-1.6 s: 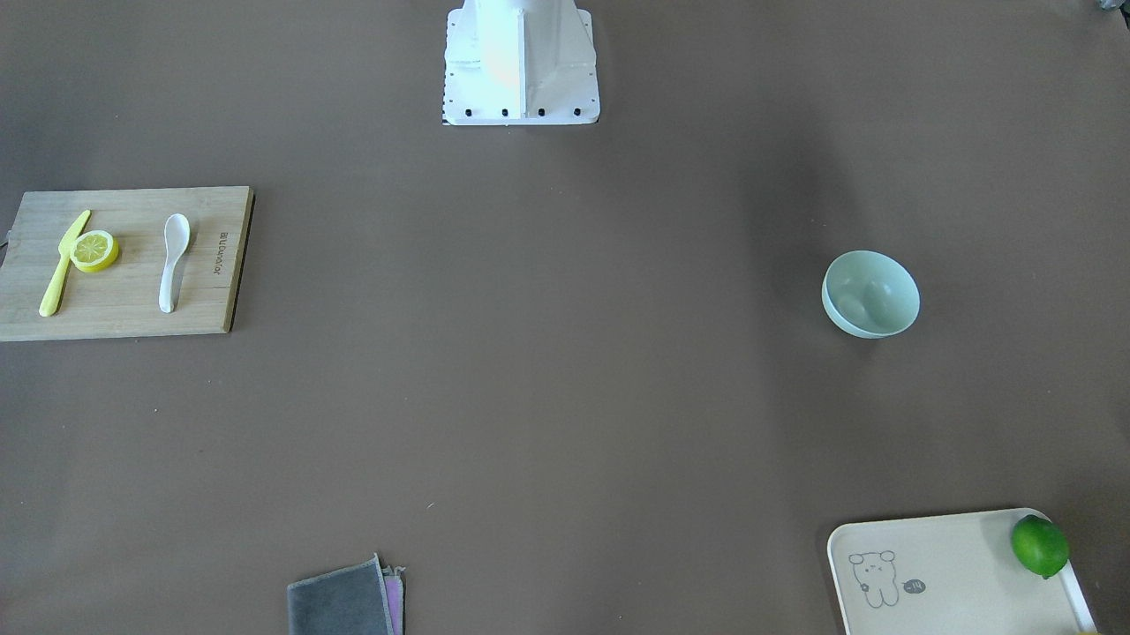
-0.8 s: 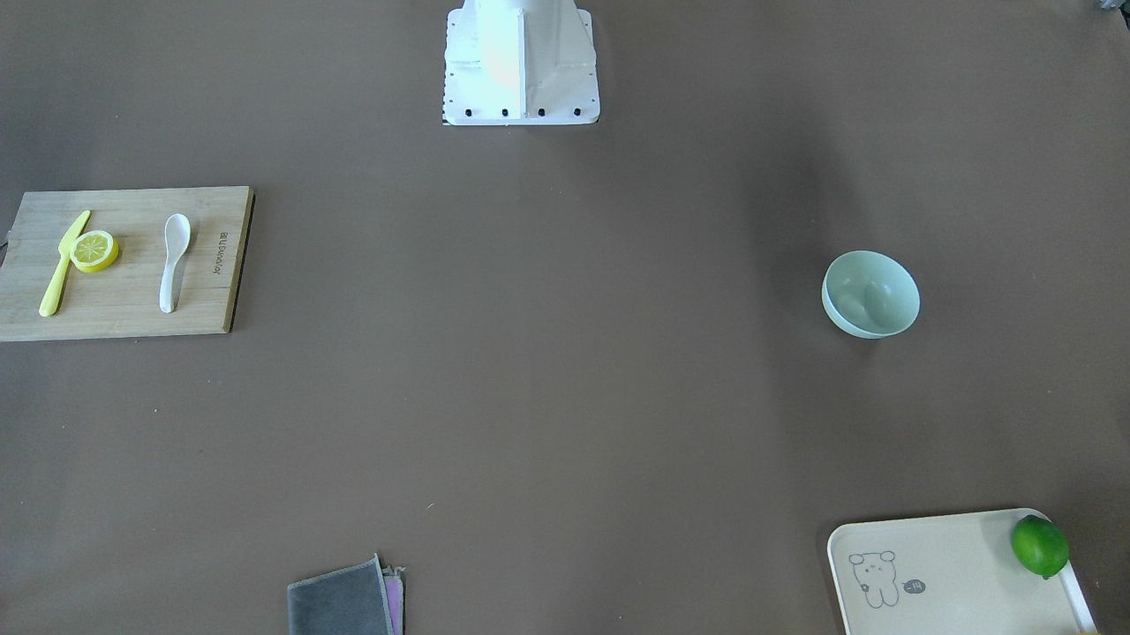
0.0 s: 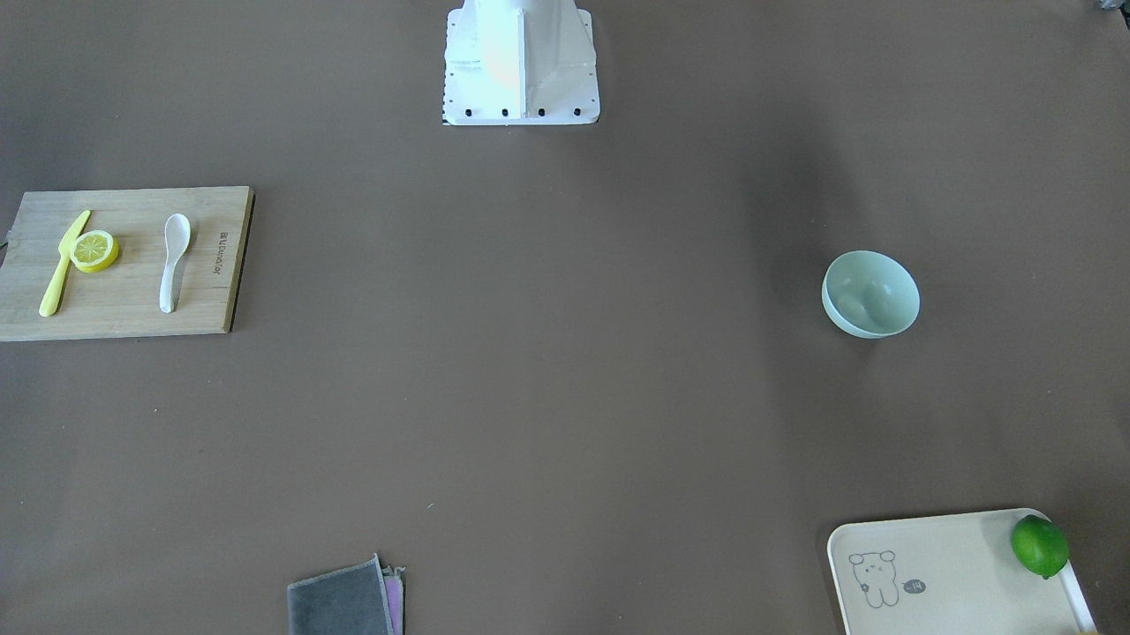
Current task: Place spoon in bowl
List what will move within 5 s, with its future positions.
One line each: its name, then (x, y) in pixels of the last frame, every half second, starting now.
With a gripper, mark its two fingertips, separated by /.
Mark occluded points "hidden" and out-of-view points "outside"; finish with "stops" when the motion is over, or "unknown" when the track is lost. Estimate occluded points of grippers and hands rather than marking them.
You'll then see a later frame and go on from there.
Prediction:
robot's left gripper: outside outside outside outside outside outside/(1088, 253) (987, 287)/(932, 267) (927, 300)/(875, 284) (930, 305)/(879, 291) (915, 306)/(885, 298) (896, 304)/(892, 302)

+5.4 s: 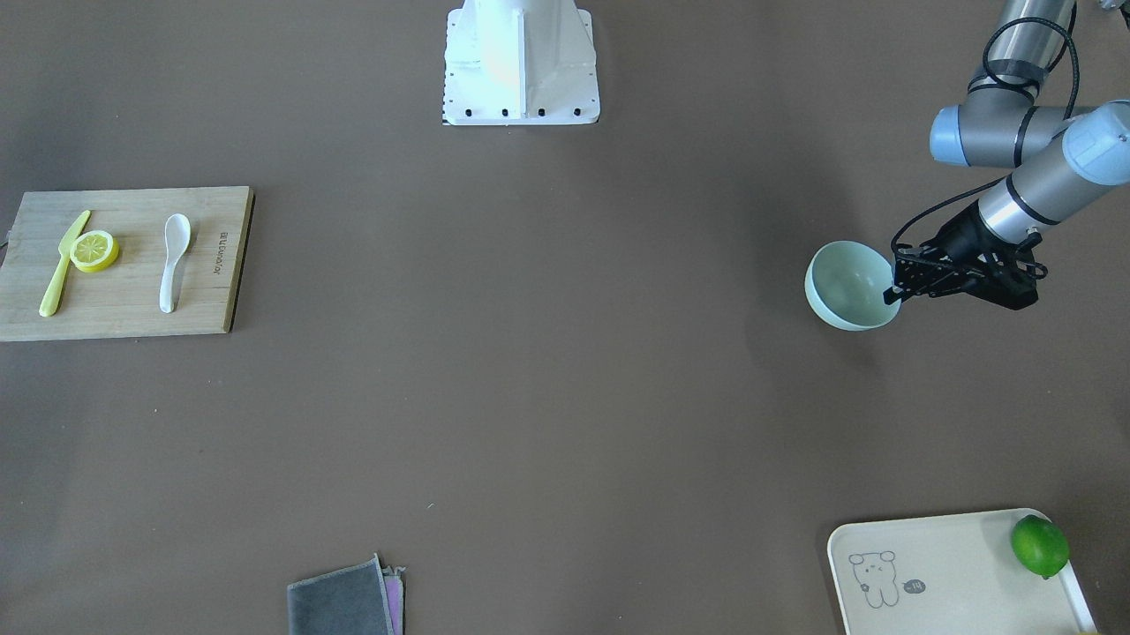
pale green bowl: (853, 286) (716, 305) (616, 301) (547, 296) (542, 296) stops
robot's left gripper: (868, 294)/(866, 293) (760, 317)/(758, 316) (635, 307)/(632, 307) (589, 303)/(586, 303) (584, 296)/(568, 294) (654, 307)/(594, 297) (784, 326)/(719, 310) (833, 331)/(766, 313) stops
robot's right gripper: outside outside (25, 260)/outside (95, 251)/(25, 254) (112, 250)/(43, 253) (146, 259)/(75, 262) (176, 261)/(105, 263) (198, 261)/(129, 264) (203, 276)/(137, 284) (206, 280)/(142, 286) (197, 280)/(153, 284)

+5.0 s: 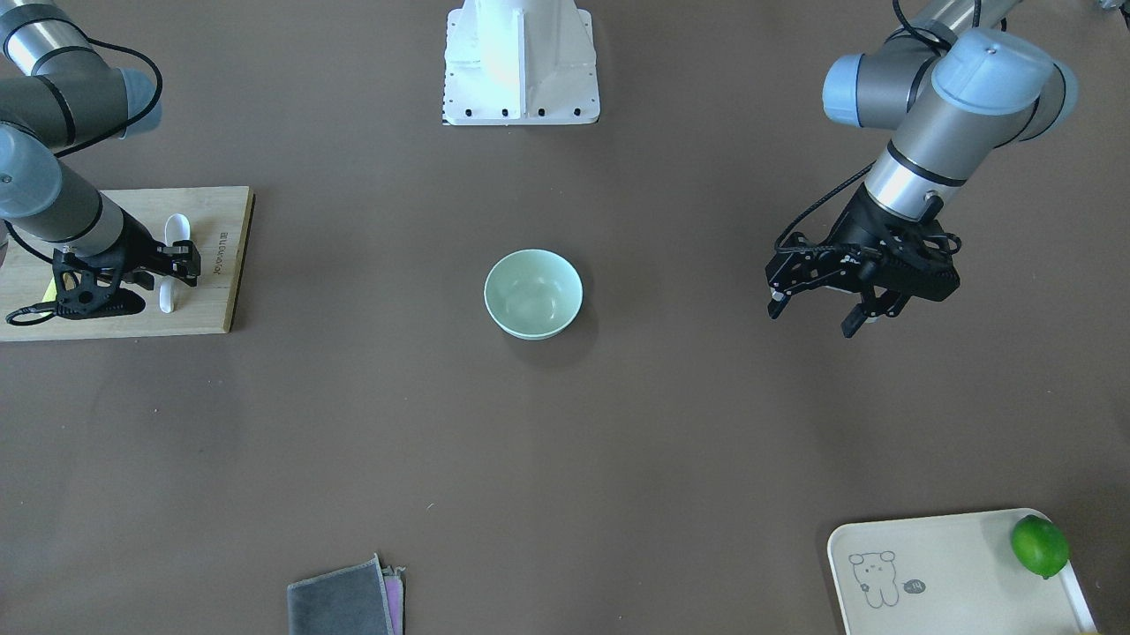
white spoon: (173, 258) (206, 253) (238, 249) (273, 246) (392, 276) (475, 296) (505, 301) (522, 307) (527, 313) stops
robot's left gripper: (842, 332)/(775, 315) (840, 332)/(773, 315) (843, 331)/(777, 314) (871, 333)/(804, 318) (979, 337)/(906, 319) (1007, 336)/(933, 317) (1008, 339)/(934, 321) (1008, 341)/(934, 324) (1009, 342)/(936, 324) (1069, 338)/(990, 320) outside/(1071, 299)
robot's right gripper: (197, 280)/(153, 284) (183, 280)/(171, 281) (191, 260)/(178, 262) (275, 271)/(262, 272) (403, 306)/(389, 307) (495, 325)/(482, 325) (520, 330)/(507, 330) (531, 320)/(519, 320) (556, 312)/(504, 313) (477, 288)/(404, 294) (243, 309)/(164, 317)

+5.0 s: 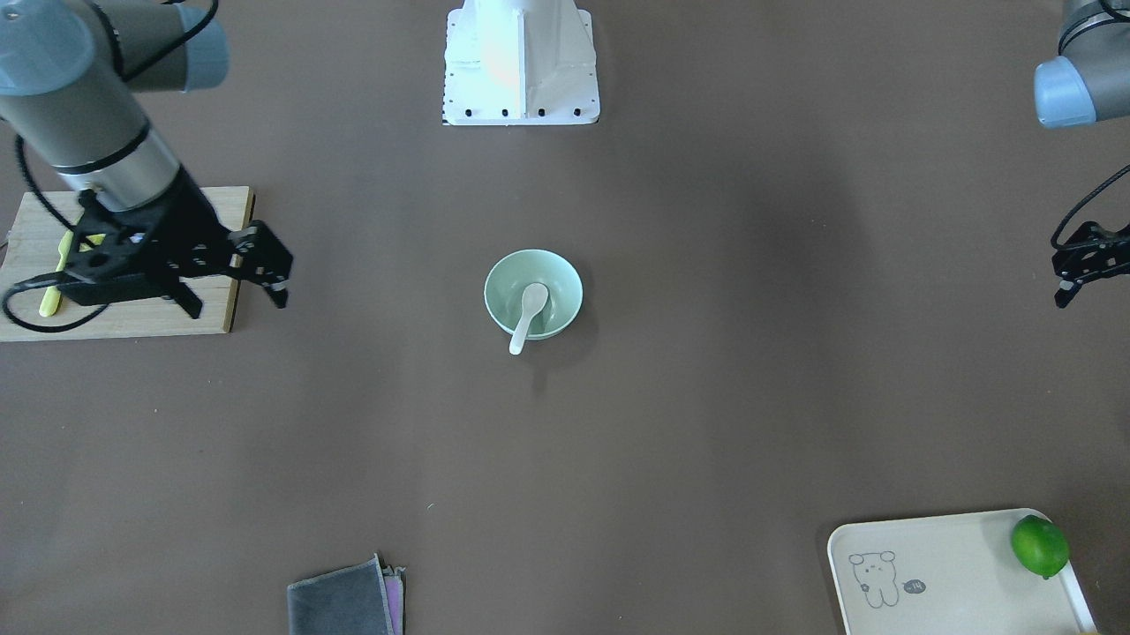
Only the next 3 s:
robot's left gripper: outside/(1071, 299) outside/(1104, 274) outside/(1119, 263) outside outside outside outside
robot's right gripper: (243, 309)/(164, 317) (7, 320)/outside outside outside outside outside outside

